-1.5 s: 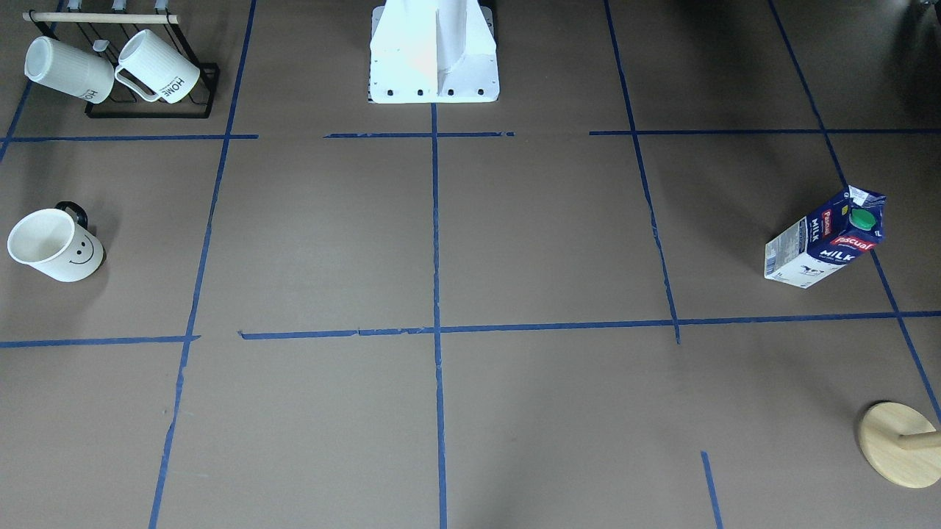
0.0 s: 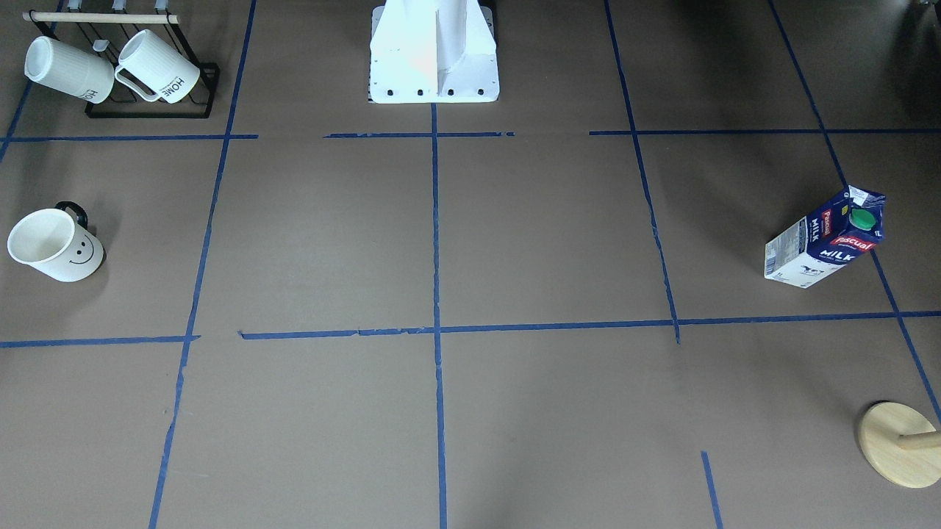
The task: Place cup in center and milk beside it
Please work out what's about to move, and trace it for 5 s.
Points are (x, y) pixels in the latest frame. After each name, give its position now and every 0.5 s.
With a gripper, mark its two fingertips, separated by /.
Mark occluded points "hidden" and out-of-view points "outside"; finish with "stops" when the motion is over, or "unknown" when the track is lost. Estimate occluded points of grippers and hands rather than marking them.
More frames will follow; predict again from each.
white mug with black handle: (56, 244) (56, 244) (56, 244) (65, 244) (86, 245) (208, 258) (357, 274) (401, 281) (415, 285) stops
robot's left gripper: outside outside outside outside outside outside outside outside outside outside/(934, 199) (918, 225)/(860, 215)
robot's right gripper: outside outside (51, 250)/outside (54, 249)/(13, 252) (49, 249)/(46, 250) (205, 260)/(202, 260) (346, 273)/(343, 273) (394, 277)/(390, 277) (407, 279)/(378, 274) (294, 289)/(238, 282) (208, 303)/(152, 301)

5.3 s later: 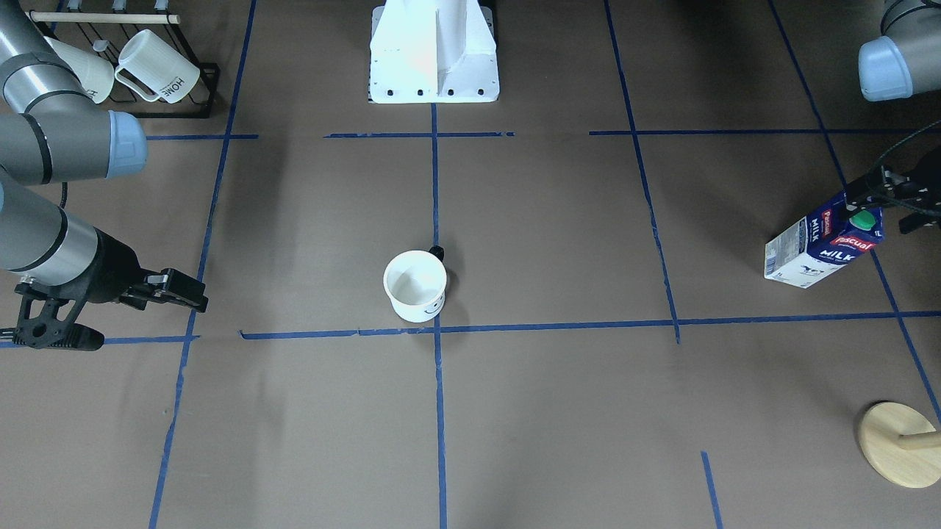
blue and white milk carton: (825, 240) (825, 240) (791, 245) (752, 250) (686, 259) (573, 272) (472, 283) stops
robot's left gripper: (899, 228)/(842, 217) (878, 232)/(822, 220) (863, 234)/(810, 223) (829, 230)/(802, 225) (690, 247)/(661, 247) (536, 278)/(507, 278) (486, 272)/(459, 273) (482, 268)/(451, 270) (504, 265)/(441, 266) (640, 256)/(567, 252) (855, 270)/(784, 254)
robot's right gripper: (204, 306)/(148, 305) (206, 311)/(151, 310) (212, 310)/(157, 309) (220, 308)/(166, 307) (215, 305)/(160, 305) (213, 306)/(158, 306) (214, 306)/(159, 305) (214, 306)/(159, 305) (206, 309)/(150, 308) (51, 332)/outside outside

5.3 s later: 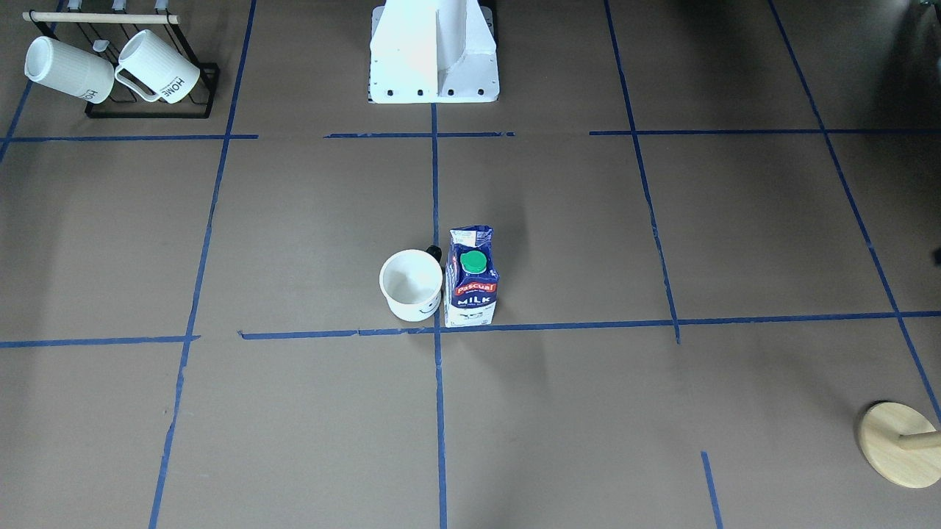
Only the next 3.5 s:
robot's left gripper: outside/(931, 263) outside outside outside outside outside outside outside

